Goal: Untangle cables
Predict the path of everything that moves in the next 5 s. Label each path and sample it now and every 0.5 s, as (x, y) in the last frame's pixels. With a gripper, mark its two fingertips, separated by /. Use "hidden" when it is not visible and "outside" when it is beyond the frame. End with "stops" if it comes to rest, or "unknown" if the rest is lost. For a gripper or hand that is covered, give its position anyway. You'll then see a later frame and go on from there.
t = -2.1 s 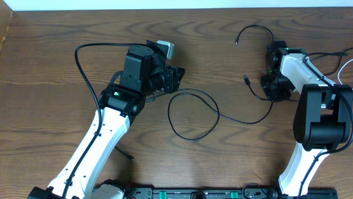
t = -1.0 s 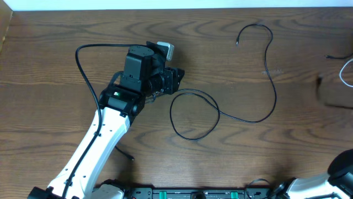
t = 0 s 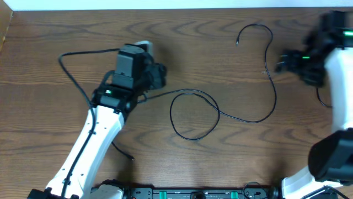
long black cable: (206, 101) (206, 101) (206, 101) (205, 101) (205, 101) (206, 104) (245, 80) (282, 75) (270, 77) stops
robot's left gripper: (149, 70)/(163, 68) (110, 74)/(125, 66) (85, 81)/(100, 71) (87, 87)/(102, 76) (90, 87)/(105, 77) stops
robot's right gripper: (270, 71)/(298, 80) (215, 101)/(234, 84) (207, 112)/(220, 92) (208, 116)/(216, 102) (208, 113)/(212, 107) (211, 111)/(211, 111) (278, 11)/(278, 11) (315, 35)/(315, 35) (285, 71)/(285, 71) (268, 84)/(292, 88) (267, 80)/(288, 86)

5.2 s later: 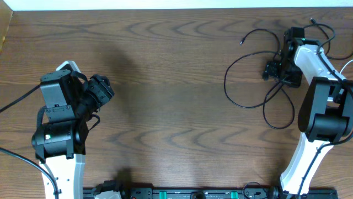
long black cable: (271, 76) (271, 76) (270, 80) (294, 72) (333, 56) (341, 58) (339, 64) (339, 67) stops
robot's right gripper: (266, 79)/(287, 85) (275, 82)/(278, 83) (275, 90)/(275, 90) outside outside outside (336, 39)/outside (215, 46)/(238, 38) (257, 86)/(296, 67) (340, 170)/outside (284, 150)/(320, 144)

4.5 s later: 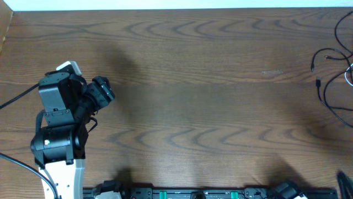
robot's left gripper: (85, 90)/(106, 79) (86, 91)/(107, 81) (86, 94)/(108, 83) (86, 94)/(108, 83) (86, 94)/(108, 84) (86, 93)/(108, 83) (84, 90)/(107, 79) (83, 88)/(106, 78) (84, 104)/(107, 94) (91, 131)/(118, 118) (92, 120)/(121, 110)
robot's right gripper: (340, 170)/outside (284, 150)/(320, 144) (232, 113)/(261, 100) (224, 125)/(249, 112) (225, 135)/(249, 123) (226, 134)/(250, 123) (250, 118)/(278, 115) (270, 110)/(301, 113) stops

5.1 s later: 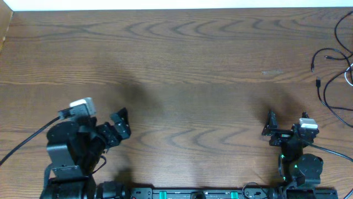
robot's left gripper: (97, 115)/(126, 109) (95, 106)/(126, 106) (89, 100)/(123, 103) (91, 102)/(124, 107) (95, 103)/(127, 106) (103, 107)/(131, 108) (103, 113)/(130, 111) stops

